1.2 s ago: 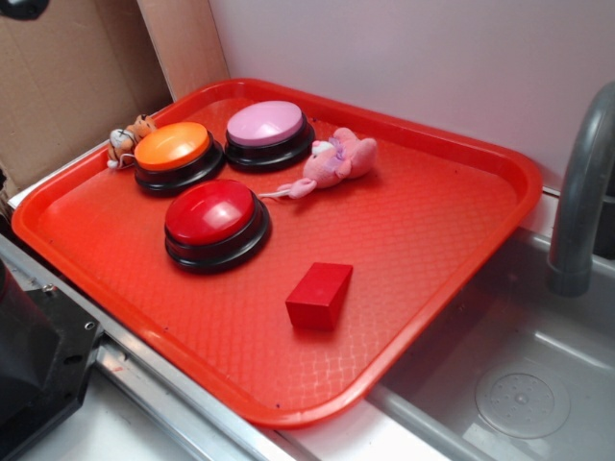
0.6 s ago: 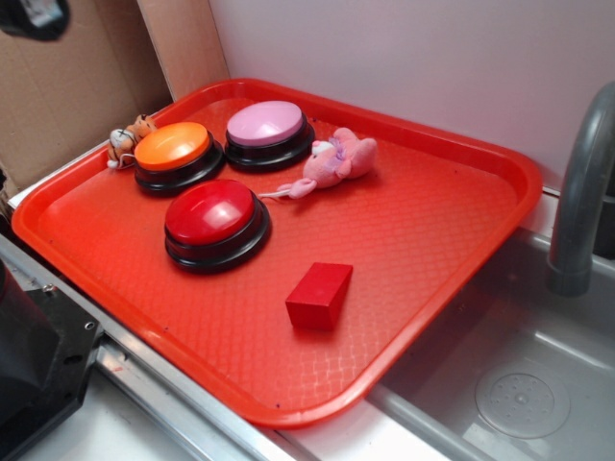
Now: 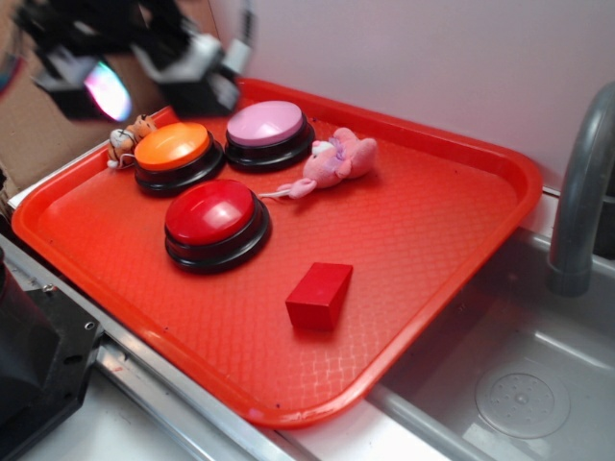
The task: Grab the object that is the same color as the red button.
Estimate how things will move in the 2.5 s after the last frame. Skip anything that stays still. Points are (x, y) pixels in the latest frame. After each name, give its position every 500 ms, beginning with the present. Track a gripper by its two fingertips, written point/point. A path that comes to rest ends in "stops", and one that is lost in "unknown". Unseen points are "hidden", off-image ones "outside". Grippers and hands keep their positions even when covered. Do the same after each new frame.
red wedge block: (319, 296) (318, 296) (314, 298) (310, 299) (285, 272) (261, 244)
robot's right gripper: (128, 131)/(213, 128) (233, 247)/(326, 240) (265, 294)/(353, 293) (276, 316)/(361, 313) (280, 314)/(346, 312) (249, 223)/(310, 231)

